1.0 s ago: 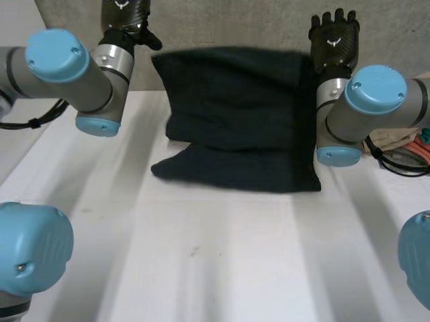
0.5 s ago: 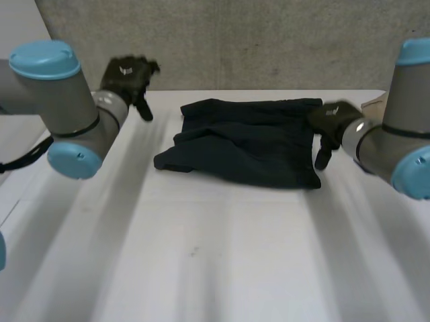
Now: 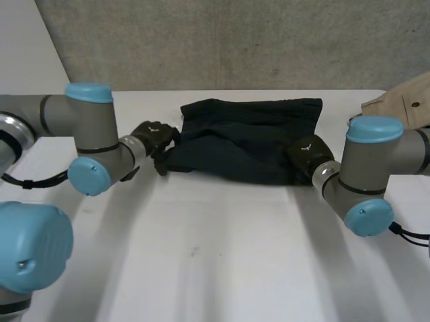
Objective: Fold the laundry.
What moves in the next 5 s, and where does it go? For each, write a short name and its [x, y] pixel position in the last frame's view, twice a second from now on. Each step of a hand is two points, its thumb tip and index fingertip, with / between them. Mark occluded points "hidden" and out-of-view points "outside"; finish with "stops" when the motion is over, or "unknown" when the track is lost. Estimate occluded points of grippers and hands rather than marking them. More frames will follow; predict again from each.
dark shorts: [246, 141] [230, 154] [234, 178] [233, 175] [233, 175] [215, 140] [202, 164] [212, 47] [222, 149] [230, 231] [230, 231]
left robot hand: [163, 173]/[178, 143] [140, 130]/[152, 120] [164, 159]/[175, 146] [146, 182]/[164, 154] [167, 211]/[181, 189] [133, 105]/[143, 88] [131, 117]/[144, 98] outside outside [151, 264]/[192, 217] [201, 209]/[224, 183]
right robot hand: [301, 181]/[288, 162] [321, 147]/[310, 134] [298, 155]/[286, 142] [320, 198]/[304, 158] [302, 203]/[286, 182] [318, 114]/[304, 100] [306, 119]/[292, 105] outside outside [322, 257]/[310, 240] [319, 263]/[307, 248]

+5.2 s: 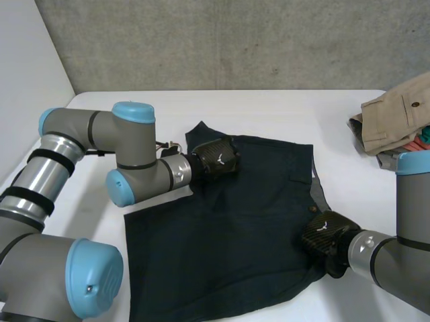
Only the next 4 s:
dark shorts: [230, 231] [220, 217] [219, 216] [217, 215] [214, 209] [220, 203] [227, 211] [235, 223] [239, 210]
left robot hand: [221, 187]/[237, 169] [166, 162]/[176, 147] [157, 167]/[168, 152] [143, 174]/[155, 159] [124, 190]/[142, 142] [153, 258]/[170, 227] [156, 294]/[177, 256] [149, 319]/[176, 264] [165, 308]/[185, 263]
right robot hand: [318, 266]/[306, 251] [313, 260]/[300, 246] [314, 252]/[301, 238] [316, 245]/[303, 231] [314, 223]/[296, 206] [321, 207]/[307, 192] [323, 218]/[309, 202] [325, 235]/[308, 217] [331, 219]/[318, 203]

